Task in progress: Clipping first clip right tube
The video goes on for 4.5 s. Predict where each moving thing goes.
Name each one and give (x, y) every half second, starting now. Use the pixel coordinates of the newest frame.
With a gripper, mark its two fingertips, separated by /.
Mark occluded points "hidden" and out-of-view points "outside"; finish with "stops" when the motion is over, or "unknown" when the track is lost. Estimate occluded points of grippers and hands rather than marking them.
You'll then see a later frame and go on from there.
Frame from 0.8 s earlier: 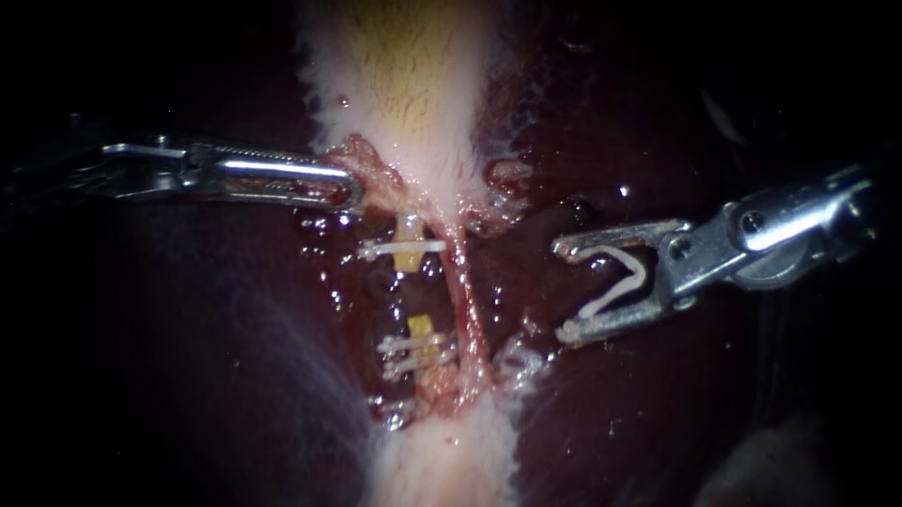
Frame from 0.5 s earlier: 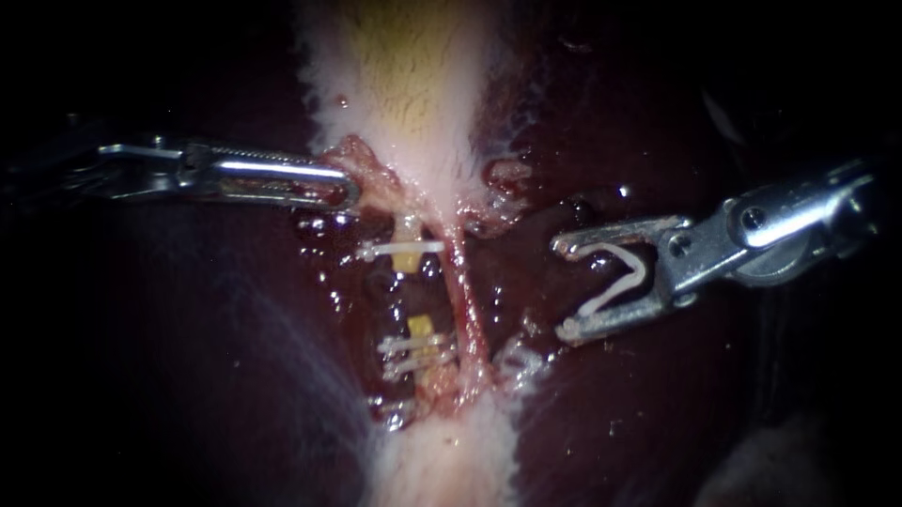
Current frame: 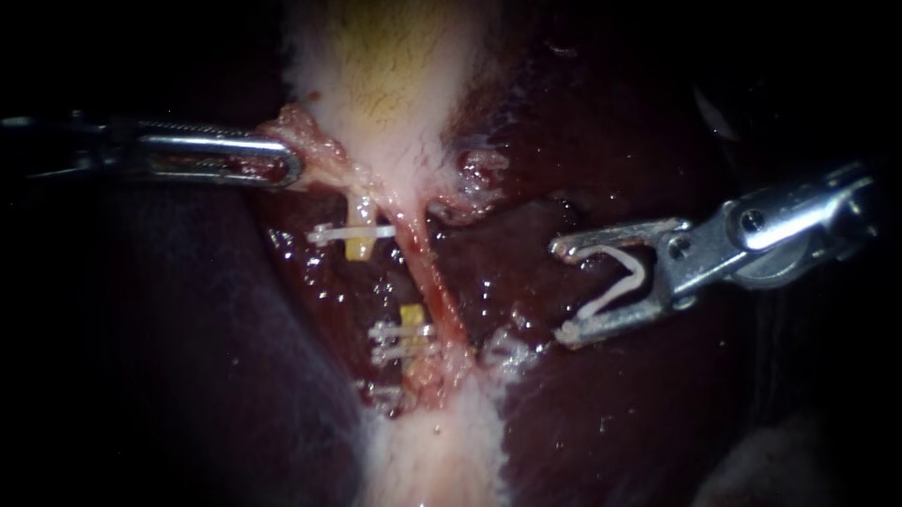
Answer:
white surgical clip: (609, 283) (548, 302) (502, 314) (465, 321) (441, 329) (438, 338) (434, 348) (430, 363) (426, 379) (423, 392)
red tube (cystic artery): (430, 282) (430, 282) (425, 282) (417, 284) (414, 285) (420, 285) (426, 286) (420, 296) (414, 307) (409, 315)
right gripper: (554, 246)/(557, 337) (502, 272)/(501, 352) (459, 288)/(456, 361) (423, 299)/(418, 366) (399, 309)/(392, 374) (392, 317)/(385, 385) (385, 325)/(378, 397) (382, 342)/(376, 413) (380, 359)/(374, 428) (378, 372)/(372, 441)

